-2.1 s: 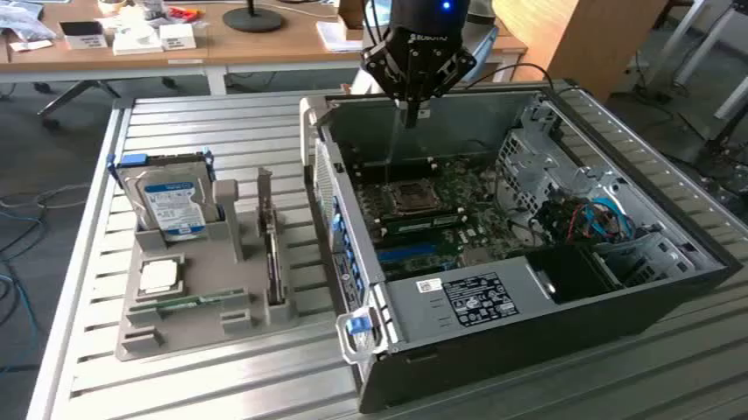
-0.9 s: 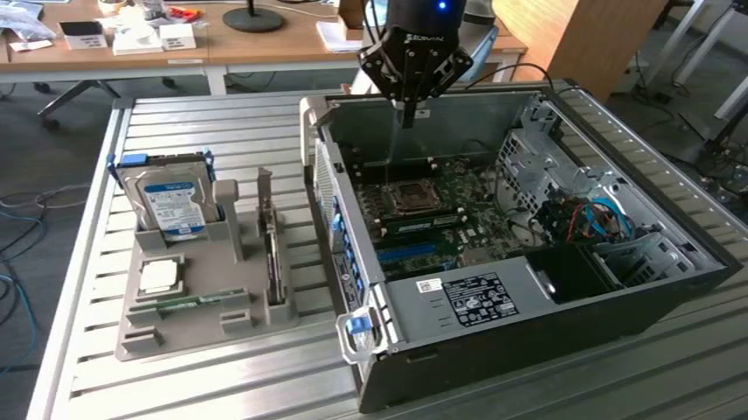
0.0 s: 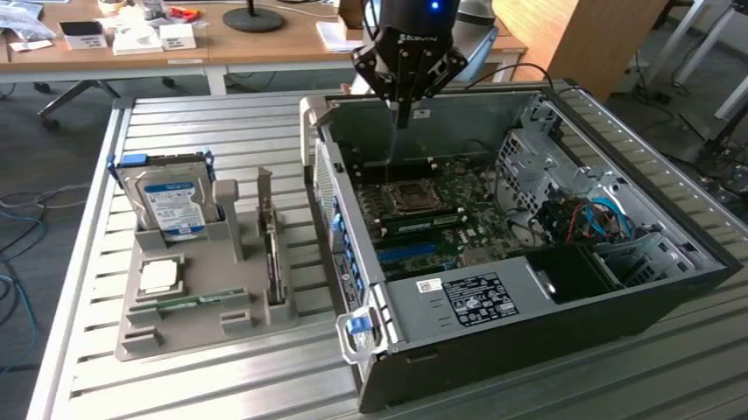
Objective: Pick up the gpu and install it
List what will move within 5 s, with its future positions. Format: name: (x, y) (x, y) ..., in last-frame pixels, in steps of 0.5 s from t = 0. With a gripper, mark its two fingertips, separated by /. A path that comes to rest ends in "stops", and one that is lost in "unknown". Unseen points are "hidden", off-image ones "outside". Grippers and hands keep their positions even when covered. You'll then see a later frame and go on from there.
gripper: (399, 125)/(398, 125) (396, 125)/(396, 125) (393, 126)/(392, 126) (390, 126)/(389, 126) (388, 126)/(387, 126) (386, 126)/(386, 126) (384, 127)/(384, 127) (381, 127)/(381, 127) (378, 127)/(378, 127) (375, 128)/(375, 128) (372, 128)/(371, 128)

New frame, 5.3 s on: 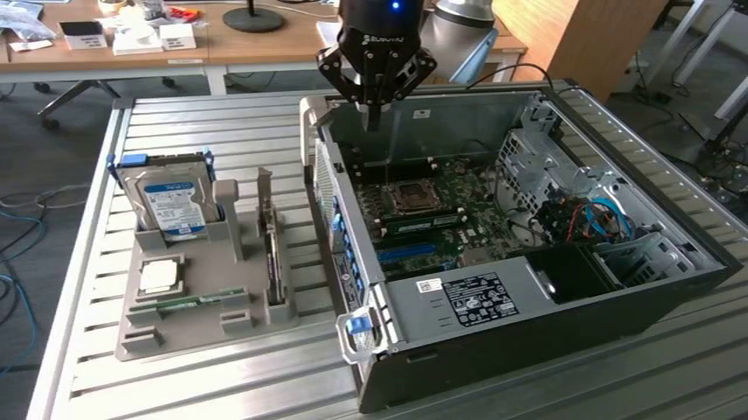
gripper: (370, 128)/(369, 128) (369, 128)/(369, 128) (369, 128)/(368, 128) (367, 129)/(367, 129) (363, 129)/(363, 129) (362, 129)/(362, 129) (362, 129)/(361, 129) (361, 129)/(361, 129) (357, 130)/(356, 130) (349, 130)/(348, 130) (341, 131)/(340, 131)

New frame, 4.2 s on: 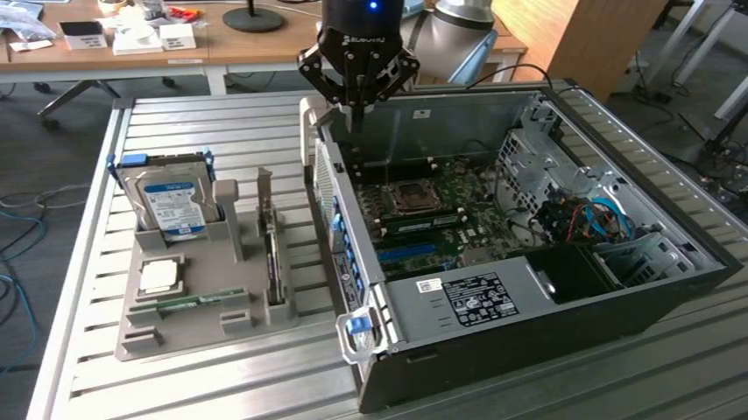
gripper: (353, 130)/(353, 130) (345, 131)/(345, 131) (338, 132)/(338, 132) (332, 132)/(332, 132) (328, 133)/(328, 133) (328, 133)/(327, 133) (327, 133)/(326, 133) (324, 133)/(324, 133) stops

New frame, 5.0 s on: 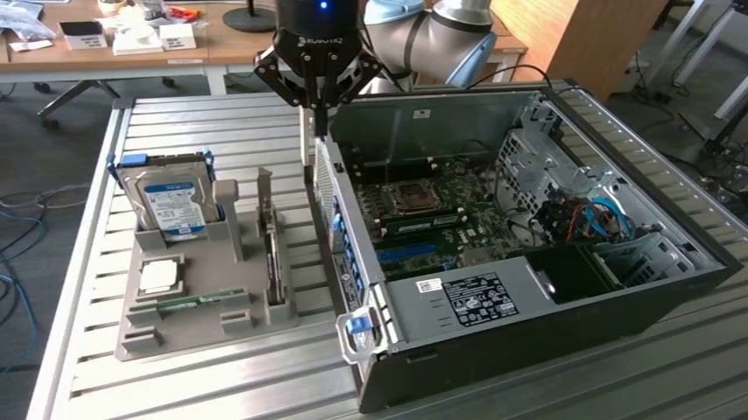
gripper: (319, 134)/(318, 134) (317, 134)/(316, 134) (311, 134)/(310, 134) (303, 135)/(303, 135) (295, 136)/(295, 136) (294, 136)/(294, 136) (294, 136)/(293, 136) (291, 137)/(290, 137) (286, 137)/(286, 137) stops

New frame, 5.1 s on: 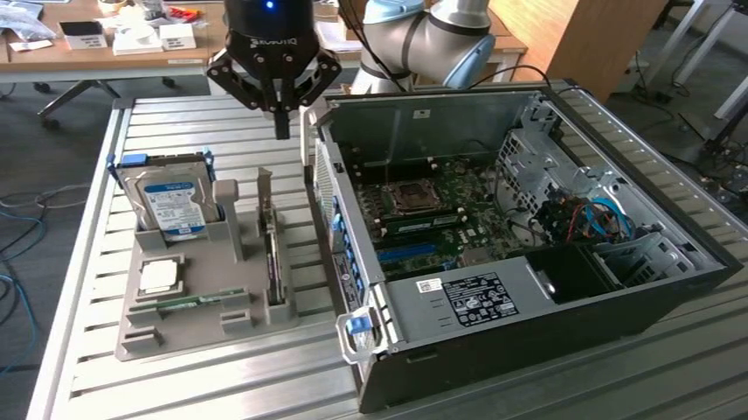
gripper: (283, 137)/(282, 137) (277, 138)/(276, 138) (269, 139)/(269, 139) (262, 140)/(261, 140) (258, 140)/(257, 140) (258, 141)/(257, 142) (258, 147)/(257, 147) (258, 154)/(257, 154) (258, 161)/(257, 161) (257, 165)/(256, 165) (252, 166)/(251, 166)

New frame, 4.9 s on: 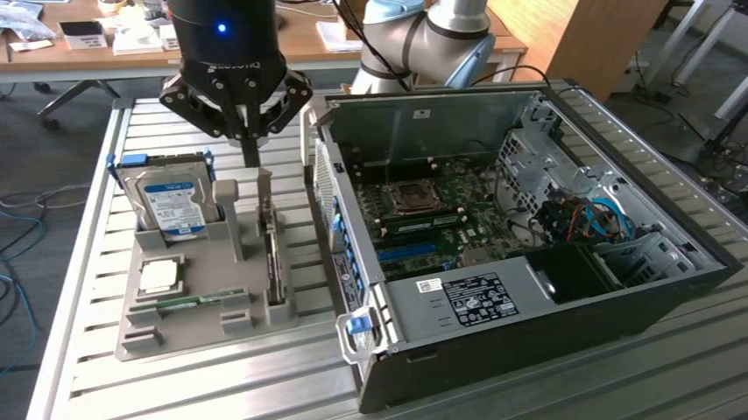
gripper: (253, 165)/(253, 165) (251, 168)/(250, 168) (250, 171)/(250, 171) (250, 171)/(250, 171) (251, 174)/(250, 174) (251, 175)/(250, 175) (251, 176)/(250, 176) (251, 176)/(250, 176) (251, 176)/(250, 176) (251, 176)/(250, 176) (260, 176)/(240, 177)

